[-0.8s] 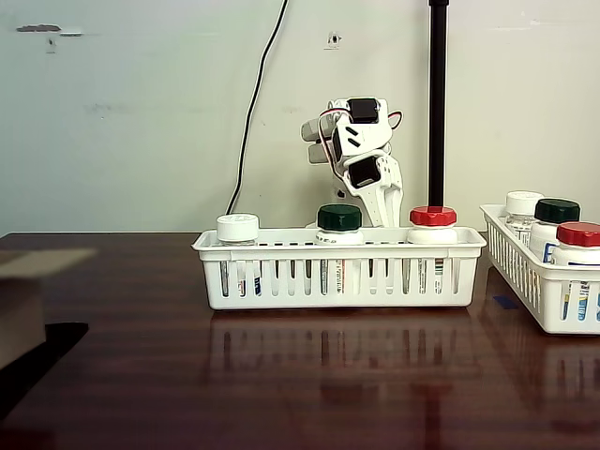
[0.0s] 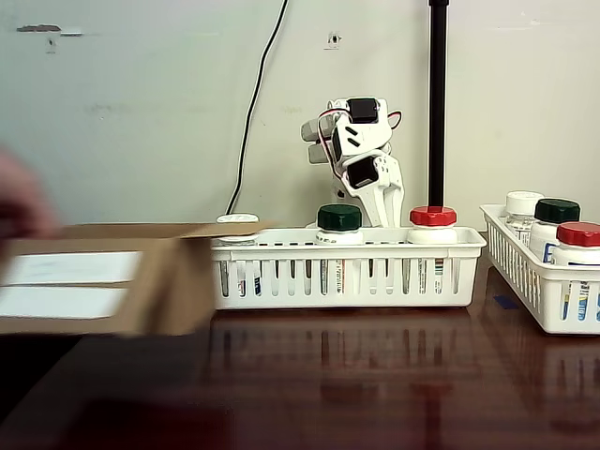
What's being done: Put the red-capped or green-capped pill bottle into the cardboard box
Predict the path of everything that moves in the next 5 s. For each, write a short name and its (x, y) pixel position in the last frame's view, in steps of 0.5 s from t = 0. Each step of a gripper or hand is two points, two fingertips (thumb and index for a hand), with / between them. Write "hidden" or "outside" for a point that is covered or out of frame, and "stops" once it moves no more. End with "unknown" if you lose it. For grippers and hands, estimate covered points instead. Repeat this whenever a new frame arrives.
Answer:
cardboard box labelled JOHN: (105, 280) (305, 306) (349, 312) stops
red-capped pill bottle: (431, 252) (431, 252) (431, 252) (431, 252) (431, 252) (431, 252) (431, 252) (431, 252) (431, 252) (415, 197) (366, 202)
green-capped pill bottle: (553, 247) (553, 247) (553, 247) (553, 247) (553, 247) (553, 247) (553, 247) (550, 247) (552, 247) (551, 247) (558, 207)
white robot gripper: (385, 239)/(396, 238) (372, 237)/(385, 237) (370, 210)/(382, 210) (382, 167)/(399, 167) (446, 109)/(483, 111) (533, 160)/(567, 161) (534, 197)/(573, 199) (550, 190)/(580, 197) (549, 204)/(567, 204) (554, 221)/(568, 217) (565, 191)/(579, 186)
human hand: (49, 240)/(19, 255) (240, 272)/(230, 285) outside outside outside (131, 148)/(155, 129) (401, 226)/(424, 199) (418, 241)/(436, 210) (422, 240)/(441, 211) (405, 177)/(421, 151) (352, 181)/(375, 156)

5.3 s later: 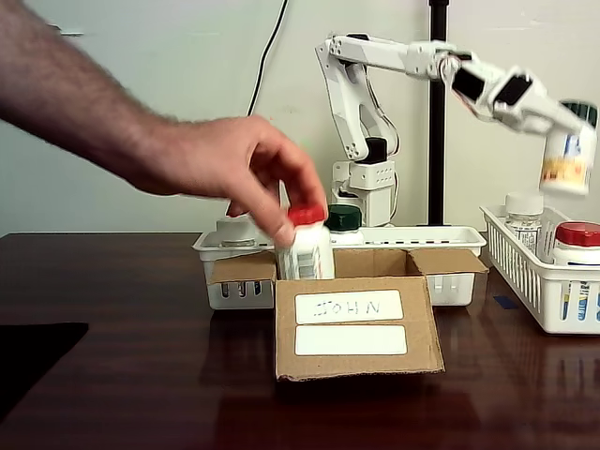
cardboard box labelled JOHN: (351, 312) (350, 312) (350, 312) (351, 312) (352, 312) (349, 312) (300, 301) (130, 265) (66, 291) (2, 317) (2, 317)
red-capped pill bottle: (307, 260) (304, 283) (304, 283) (304, 283) (304, 283) (302, 283) (265, 271) (137, 228) hidden hidden hidden
green-capped pill bottle: (570, 148) (516, 104) (464, 166) (413, 227) (371, 277) (368, 277) (333, 266) (212, 223) hidden hidden hidden
white robot gripper: (578, 132)/(595, 128) (515, 78)/(541, 78) (453, 137)/(495, 141) (391, 196)/(449, 205) (356, 223)/(417, 235) (408, 139)/(426, 144) (381, 133)/(392, 136) (371, 184)/(383, 186) (378, 211)/(392, 211) (385, 238)/(400, 236) (386, 239)/(398, 237)
human hand: (289, 243)/(323, 217) (96, 191)/(126, 176) (123, 201)/(142, 217) (150, 211)/(158, 258) (185, 227)/(182, 290) (242, 261)/(227, 283) (213, 239)/(198, 259) (75, 192)/(58, 217) outside outside outside

